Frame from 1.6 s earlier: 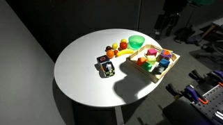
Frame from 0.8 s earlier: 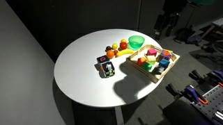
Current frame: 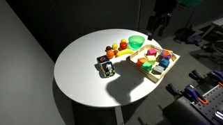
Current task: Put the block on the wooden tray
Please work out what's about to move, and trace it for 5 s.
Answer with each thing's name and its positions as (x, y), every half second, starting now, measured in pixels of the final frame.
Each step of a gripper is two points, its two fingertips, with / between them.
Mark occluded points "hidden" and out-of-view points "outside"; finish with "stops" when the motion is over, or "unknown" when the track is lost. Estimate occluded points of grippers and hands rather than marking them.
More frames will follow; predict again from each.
gripper: (160, 37)/(151, 40) (152, 36)/(143, 42) (144, 39)/(135, 46) (136, 45)/(128, 53) (130, 50)/(123, 59) (125, 55)/(117, 64) (123, 57)/(115, 65) (123, 57)/(115, 65) (123, 58)/(115, 67) (121, 61)/(112, 69) (120, 63)/(110, 71)

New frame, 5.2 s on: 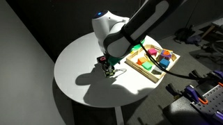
black and green checkered block with letter A: (108, 69) (108, 69) (108, 69) (108, 69) (108, 68) (108, 68) (108, 68) (108, 68) (108, 68) (110, 68) (113, 64)
gripper: (119, 64)/(109, 71) (118, 65)/(108, 72) (117, 66)/(107, 73) (117, 65)/(107, 72) (116, 66)/(106, 72) (115, 66)/(105, 72) (114, 65)/(104, 71) (115, 66)/(105, 72) (113, 67)/(107, 71) (113, 67)/(110, 69) (115, 63)/(113, 65)

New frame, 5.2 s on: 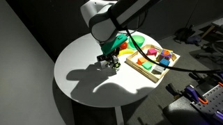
black and green checkered block with letter A: (114, 62) (119, 57) (127, 56) (135, 56) (143, 55) (147, 51) stops
gripper: (117, 61)/(114, 62) (121, 56)/(119, 58) (130, 54)/(127, 56) (139, 55)/(136, 57) (147, 55)/(144, 56) (150, 51)/(147, 52) (154, 48)/(145, 51) (155, 47)/(143, 50) (154, 47)/(141, 50) (153, 50)/(140, 53) (158, 48)/(144, 52)

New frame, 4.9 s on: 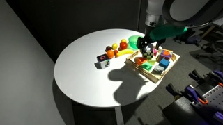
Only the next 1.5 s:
gripper: (156, 49)/(142, 53) (162, 47)/(147, 51) (168, 40)/(153, 46) (170, 33)/(156, 40)

